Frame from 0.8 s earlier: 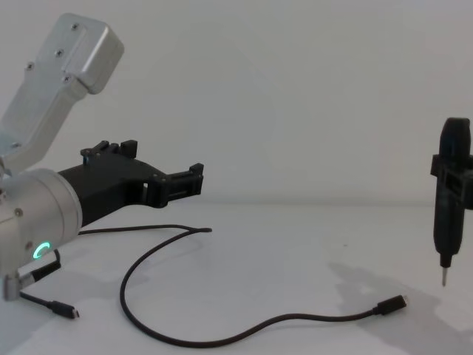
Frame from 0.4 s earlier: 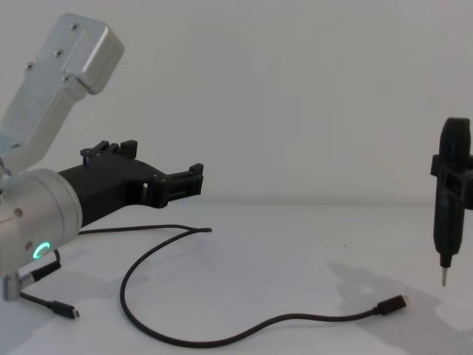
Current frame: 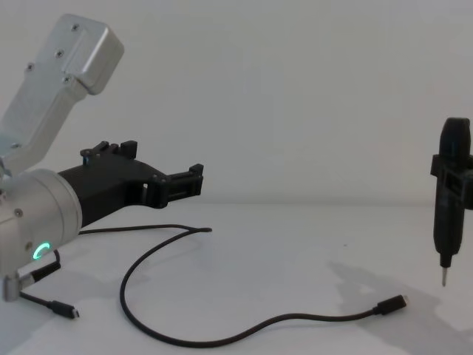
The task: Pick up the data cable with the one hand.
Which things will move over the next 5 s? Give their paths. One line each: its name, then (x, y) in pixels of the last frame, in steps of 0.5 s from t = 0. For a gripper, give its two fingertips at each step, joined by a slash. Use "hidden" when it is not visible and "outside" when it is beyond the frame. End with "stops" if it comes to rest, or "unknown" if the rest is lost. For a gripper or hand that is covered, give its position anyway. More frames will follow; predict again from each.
left gripper: (198, 172)/(131, 148) (211, 172)/(146, 147) (234, 176)/(173, 150) (249, 200)/(199, 169) (261, 233)/(222, 196) (279, 265)/(242, 223) (293, 294)/(255, 248) (299, 314)/(260, 267) (302, 322)/(264, 275) (301, 321)/(270, 282) (297, 318)/(276, 290)

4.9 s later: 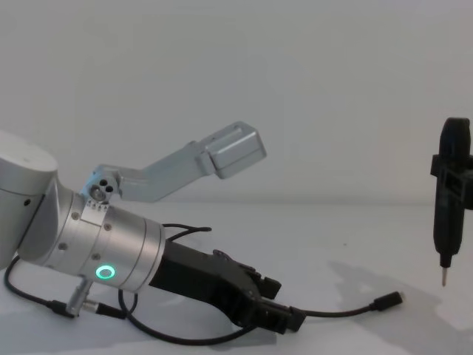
black data cable: (180, 288) (175, 284) (172, 278) (176, 266) (180, 254) (182, 248) stops
black voltage tester pen: (451, 192) (451, 192) (451, 182) (449, 119) (442, 72) (432, 71) (421, 84) (421, 93) (426, 94) (427, 94) (423, 94)
left gripper: (299, 319)/(275, 288) (290, 310)/(278, 294) (286, 299)/(282, 291) (294, 267)/(290, 259) (302, 239)/(298, 230) (305, 229)/(301, 221) (306, 225)/(302, 217) stops
right gripper: (449, 175)/(437, 165) (449, 175)/(437, 165) (450, 164)/(438, 155) (448, 99)/(437, 92) (442, 47)/(432, 42) (431, 46)/(421, 41) (420, 61)/(409, 55) (420, 71)/(410, 66) (424, 72)/(414, 67) (426, 71)/(415, 66) (422, 73)/(411, 67)

